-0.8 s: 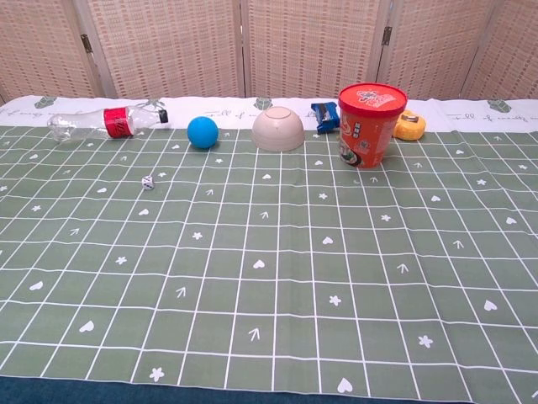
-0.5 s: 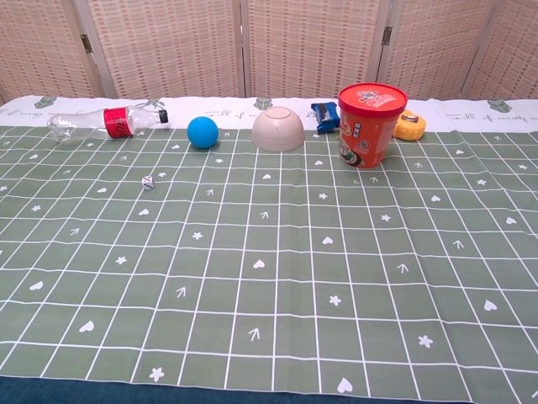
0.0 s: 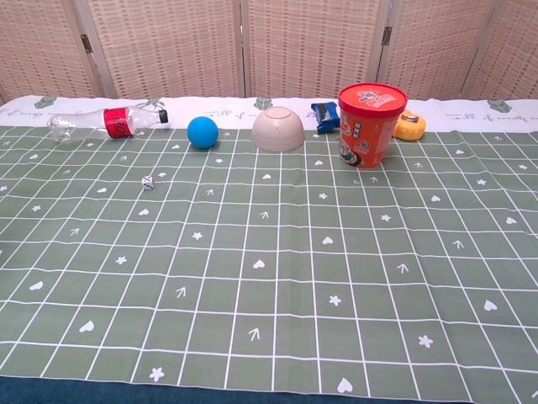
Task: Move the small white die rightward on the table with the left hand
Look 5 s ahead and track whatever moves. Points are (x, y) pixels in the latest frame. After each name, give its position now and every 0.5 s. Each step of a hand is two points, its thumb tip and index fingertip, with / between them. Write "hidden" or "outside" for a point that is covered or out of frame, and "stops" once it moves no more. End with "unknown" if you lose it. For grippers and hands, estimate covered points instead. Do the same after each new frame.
small white die: (148, 183) (148, 183) (148, 183) (148, 183) (148, 183) (148, 182) (150, 180) (163, 159) (203, 158) (266, 189) (292, 194)
left robot hand: outside (61, 144)/(82, 98) (109, 169)/(126, 136) (133, 178)/(143, 160) (143, 181)/(149, 169) (146, 185)/(151, 173) (150, 185)/(153, 174) (161, 165)/(166, 152) (167, 121)/(176, 79) (126, 88)/(139, 9) (76, 94)/(85, 24)

